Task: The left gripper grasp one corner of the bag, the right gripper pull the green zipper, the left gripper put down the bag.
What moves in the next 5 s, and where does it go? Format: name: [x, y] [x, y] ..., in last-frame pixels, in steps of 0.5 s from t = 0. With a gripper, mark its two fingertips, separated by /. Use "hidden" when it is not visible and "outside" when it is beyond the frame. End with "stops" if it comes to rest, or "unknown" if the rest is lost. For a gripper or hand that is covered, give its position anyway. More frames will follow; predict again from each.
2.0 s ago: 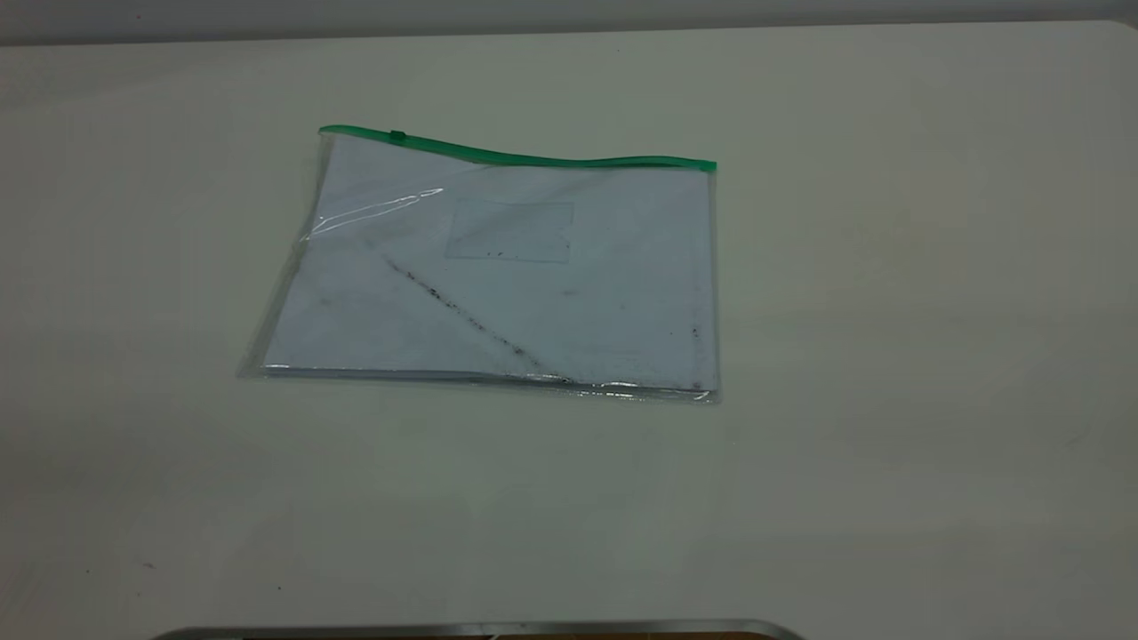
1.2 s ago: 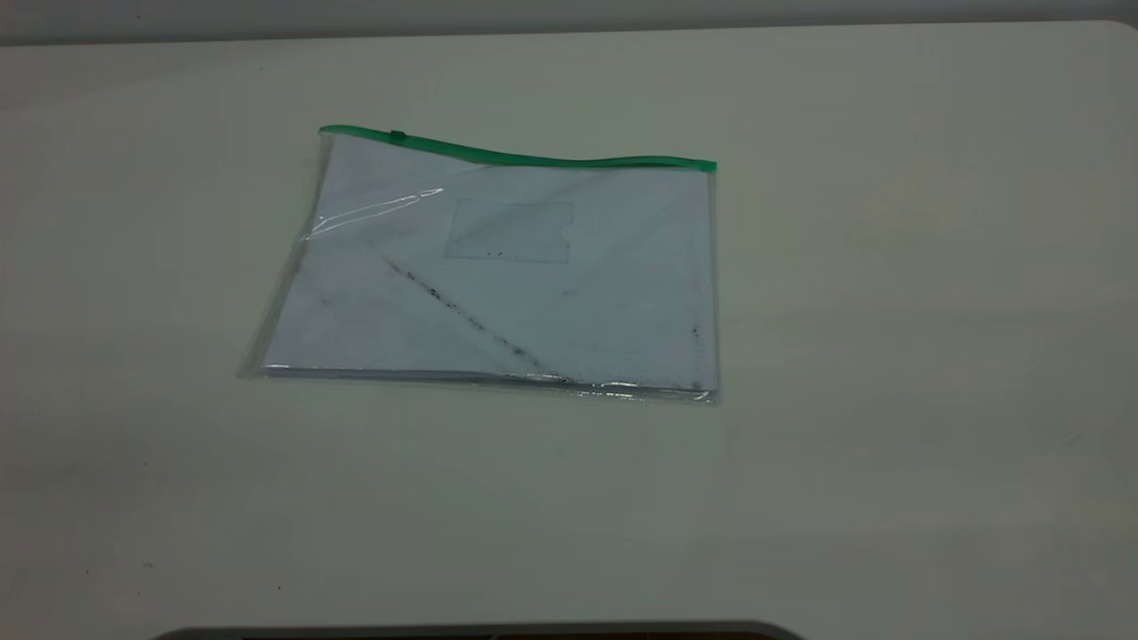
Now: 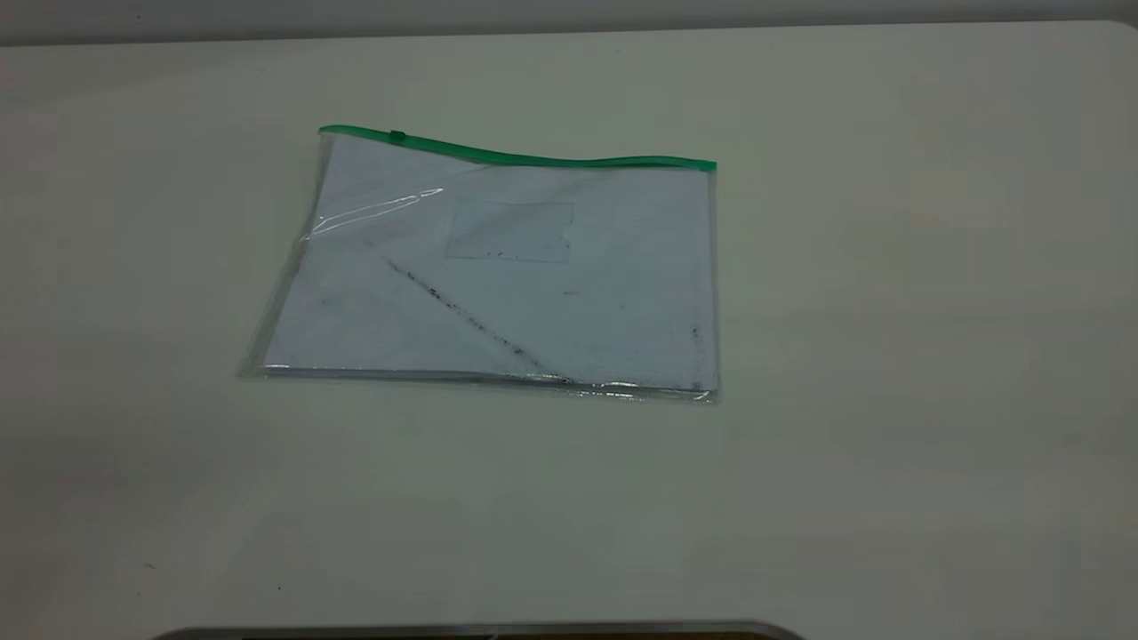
clear plastic document bag with green zip strip: [503, 267] [503, 267] [503, 267] [503, 267] [503, 267] [503, 267] [503, 267] [507, 262] [526, 199] [587, 191] [645, 228]
green zipper slider: [396, 135] [396, 135] [396, 135] [396, 135] [396, 135] [396, 135] [396, 135] [404, 123] [452, 11] hidden hidden
robot's left gripper: outside outside outside outside [140, 62]/[207, 59] [295, 133]/[340, 125] [335, 178]/[374, 166] [352, 184]/[363, 180] [406, 57]/[408, 56] [508, 5]/[508, 7] [553, 39]/[553, 41]

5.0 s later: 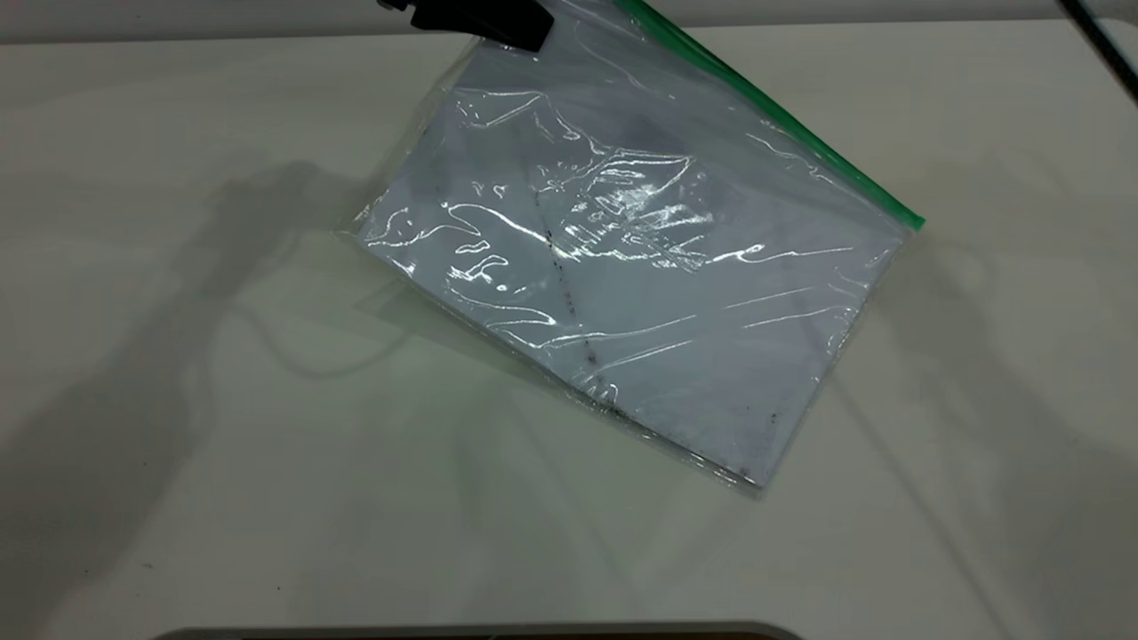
clear plastic document bag with green zip strip: [645, 228] [628, 229] [610, 224] [574, 212] [539, 201] [514, 133] [503, 84] [481, 108] [453, 198] [491, 288] [505, 322]
green zipper slider: hidden [619, 4] hidden hidden [637, 21] [694, 96] [757, 172] [749, 208] [715, 280] [738, 347] [747, 372]
robot's left gripper: [553, 39]/[553, 41] [545, 34]/[545, 36] [537, 22]/[537, 25] [538, 16]/[538, 19] outside outside outside outside [471, 16]/[471, 17] [470, 49]/[490, 44] outside
robot's right gripper: outside outside outside outside [648, 28]/[649, 27] [695, 69]/[697, 67] [763, 186]/[764, 185] [776, 185]/[779, 183] outside outside outside

